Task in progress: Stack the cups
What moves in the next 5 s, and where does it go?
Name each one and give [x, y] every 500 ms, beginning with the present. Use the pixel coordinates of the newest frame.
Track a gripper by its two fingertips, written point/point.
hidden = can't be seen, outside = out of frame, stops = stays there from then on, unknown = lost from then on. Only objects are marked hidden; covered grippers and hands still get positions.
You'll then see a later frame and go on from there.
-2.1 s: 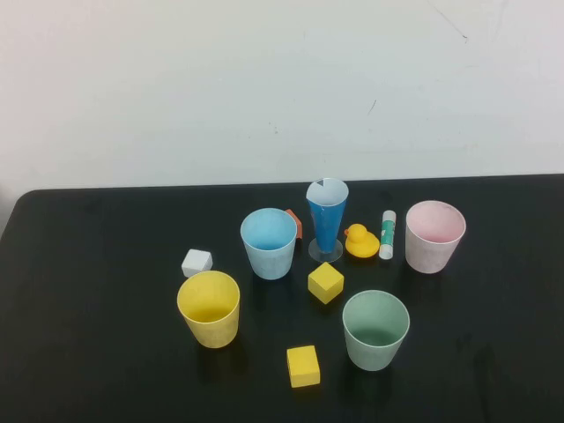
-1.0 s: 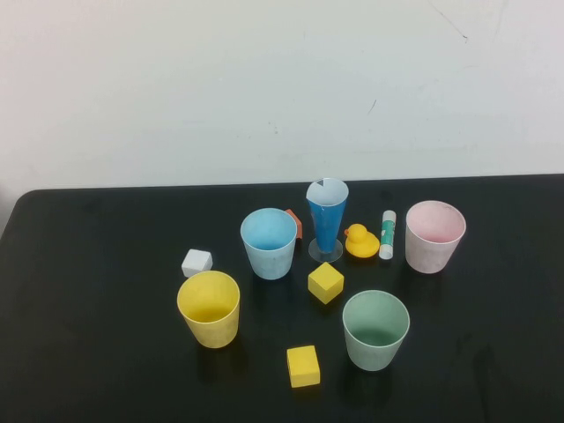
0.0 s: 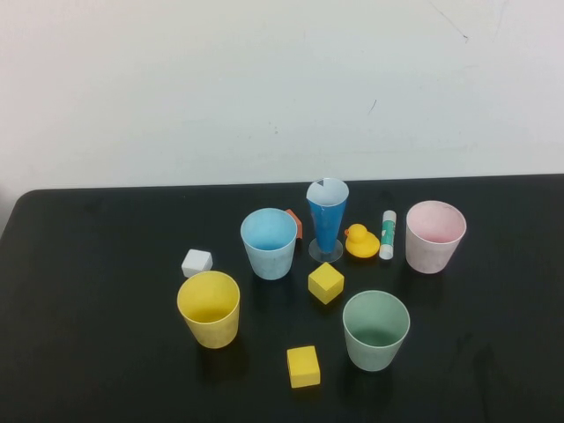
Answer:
yellow cup: [210, 308] [210, 308] [210, 308] [210, 308] [211, 309] [221, 291] [248, 189] [264, 229] stops
robot's left gripper: outside outside [82, 303]/[82, 303] [183, 273]/[213, 285] [181, 288]/[212, 302] [202, 286]/[203, 287] [228, 177]/[229, 177] [240, 186]/[251, 190] [233, 37]/[234, 38] [138, 30]/[139, 30] [77, 178]/[78, 179]
robot's right gripper: outside outside outside outside outside outside outside outside outside [499, 198]/[524, 178] [442, 221]/[463, 202]

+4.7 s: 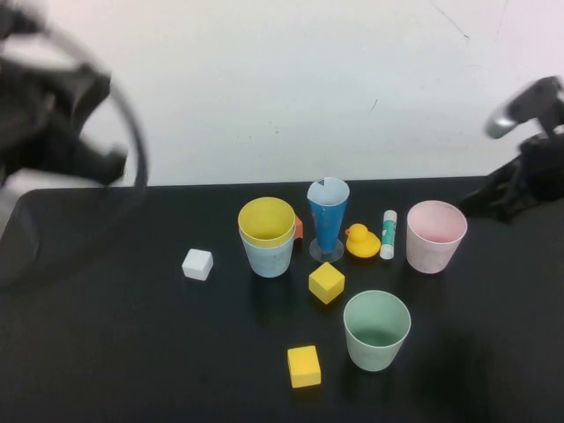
pink cup: [434, 236] [436, 236] [435, 233] [433, 228] [399, 269] [393, 300] [368, 289] [329, 235] [290, 180] [277, 193] [268, 214]
green cup: [375, 330] [375, 330] [375, 330] [375, 330] [375, 330] [380, 329] [363, 300] [324, 246] [285, 192] [274, 205] [267, 224]
robot's left gripper: [108, 87]/[108, 87] [59, 174]/[60, 174] [58, 188]/[58, 188] [9, 213]/[9, 213] [12, 310]/[13, 310] [18, 316]/[19, 316] [16, 311]/[16, 311] [16, 311]/[16, 311] [17, 312]/[17, 312] [20, 317]/[21, 318] [21, 317]/[21, 318]
robot's right gripper: [463, 208]/[486, 188] [441, 223]/[459, 209] [445, 215]/[446, 214] [438, 185]/[439, 184] [394, 226]/[395, 225] [400, 271]/[401, 270] [385, 300]/[394, 282] [377, 298]/[378, 296] [282, 135]/[284, 132] [291, 189]/[292, 186] [273, 168]/[283, 151]

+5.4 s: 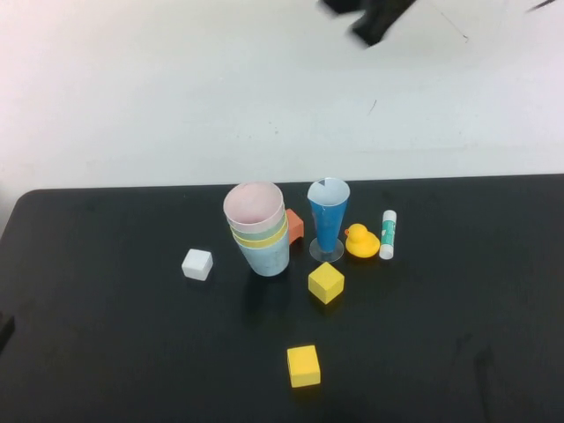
robot's left gripper: [5, 317]/[6, 317] [20, 346]/[20, 346] [35, 365]/[36, 365] [34, 362]/[34, 363] [37, 367]/[37, 367] outside outside stops
robot's right gripper: [331, 4]/[333, 1] [493, 80]/[494, 79] outside outside outside outside outside outside outside outside outside

